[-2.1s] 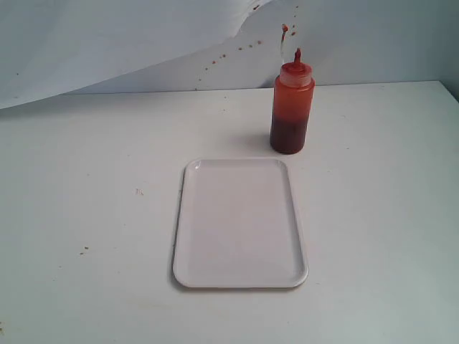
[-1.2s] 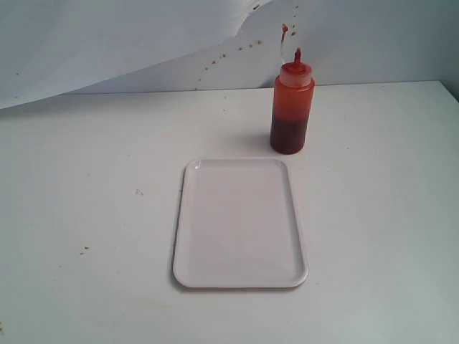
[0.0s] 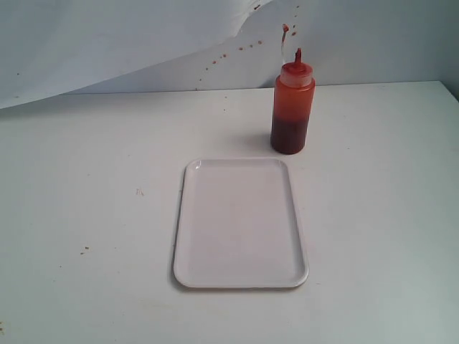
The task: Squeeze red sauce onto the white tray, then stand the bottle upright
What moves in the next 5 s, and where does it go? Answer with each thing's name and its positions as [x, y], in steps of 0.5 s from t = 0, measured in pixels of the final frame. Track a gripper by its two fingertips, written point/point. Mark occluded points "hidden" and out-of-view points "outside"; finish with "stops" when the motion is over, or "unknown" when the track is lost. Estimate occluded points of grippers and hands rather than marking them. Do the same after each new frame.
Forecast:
robot's right gripper: outside [364, 97]/[364, 97] [297, 136]/[327, 119] [290, 145]/[322, 127] [271, 140]/[302, 118] [266, 141]/[297, 121] [269, 138]/[293, 125] [267, 123]/[289, 103] [271, 32]/outside outside [334, 61]/[354, 5]

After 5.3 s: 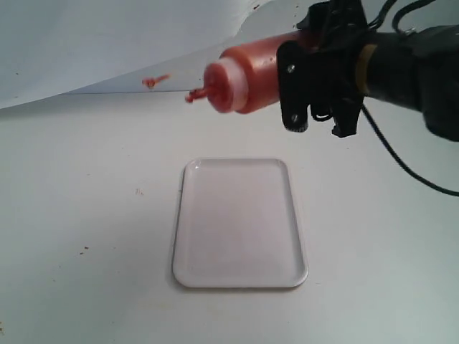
red sauce squeeze bottle: [264, 72] [294, 96] [283, 104] [261, 109] [251, 113] [245, 118] [240, 122] [235, 125] stops
robot's left gripper: outside outside [206, 106]/[206, 106] [188, 107]/[212, 130] [199, 137]/[219, 186] [207, 118]/[231, 167] [213, 105]/[238, 155] [226, 120]/[249, 160] [230, 126]/[249, 161] [231, 126]/[250, 161] [232, 130]/[250, 174]
robot's right gripper: [306, 81]/[301, 25] [341, 80]/[304, 49] [336, 79]/[295, 52] [299, 88]/[255, 63] [296, 93]/[250, 66] [287, 100]/[242, 74] [284, 102]/[238, 76] [277, 105]/[231, 79] stops

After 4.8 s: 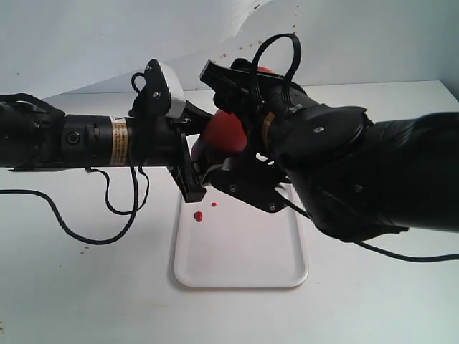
red sauce squeeze bottle: [235, 124] [235, 124] [235, 124] [235, 125] [235, 125] [236, 124] [236, 123] [242, 118] [242, 105] [247, 98] [277, 101]
robot's left gripper: [232, 128]/[250, 164] [230, 131]/[249, 182] [230, 132]/[249, 183] [231, 137]/[245, 175] [231, 137]/[245, 174] [231, 137]/[245, 175] [226, 118]/[252, 171] [223, 113]/[250, 168] [209, 90]/[240, 146] [192, 45]/[232, 105] [172, 33]/[219, 90]
robot's right gripper: [279, 105]/[234, 78] [280, 104]/[234, 78] [280, 104]/[234, 78] [280, 104]/[234, 78] [280, 104]/[234, 78] [281, 105]/[235, 79] [282, 106]/[236, 79] [289, 109]/[249, 76] [288, 115]/[272, 67] [279, 124]/[290, 74] [267, 124]/[287, 79]

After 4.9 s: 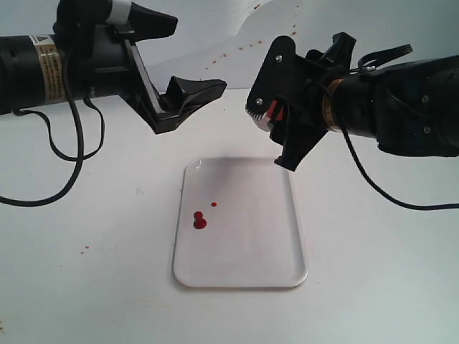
red sauce squeeze bottle: [280, 102] [264, 100] [253, 86] [247, 54] [242, 53] [243, 46] [244, 46] [240, 51] [233, 58] [228, 74] [230, 92]
robot's left gripper: [179, 28]/[224, 87] [161, 92]/[206, 140] [184, 151]/[223, 188] [216, 149]/[251, 167] [238, 149]/[261, 164] [234, 166]/[255, 180] [209, 77]/[250, 126] [236, 63]/[274, 119] [243, 69]/[272, 103] [243, 89]/[269, 126] [209, 116]/[229, 157]
robot's right gripper: [271, 123]/[292, 78] [257, 127]/[278, 82] [242, 88]/[273, 40] [226, 62]/[263, 11] [214, 54]/[252, 1] [214, 25]/outside [212, 24]/outside [203, 23]/outside [198, 40]/outside [195, 57]/[237, 14] [233, 74]/[295, 13]

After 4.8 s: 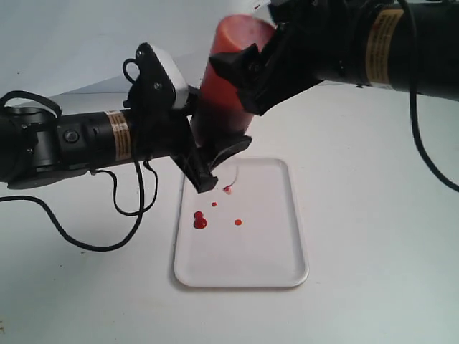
red sauce squeeze bottle: [227, 87] [234, 100] [241, 112] [239, 117] [235, 120] [232, 120] [238, 118] [265, 112] [302, 99] [326, 98] [325, 114]
robot's left gripper: [227, 101]/[253, 138] [189, 80]/[206, 126] [226, 57]/[216, 109] [248, 73]/[213, 105] [259, 74]/[220, 96] [252, 79]/[213, 99] [253, 75]/[213, 101] [274, 17]/[229, 80] outside/[171, 9] outside/[146, 0] outside
robot's right gripper: [214, 63]/[267, 15] [240, 70]/outside [255, 101]/[318, 18] [247, 157]/[302, 97] [208, 149]/[259, 107] [214, 146]/[247, 118] [219, 145]/[252, 117] [243, 140]/[277, 114] [297, 108]/[332, 93] [303, 115]/[332, 101] [311, 124]/[341, 114]

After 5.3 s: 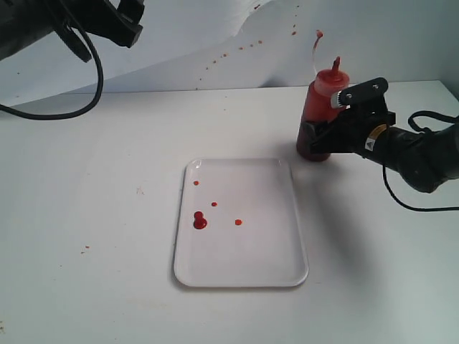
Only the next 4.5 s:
robot's right gripper: [305, 126]/[335, 115] [291, 104]/[338, 87] outside outside outside stops

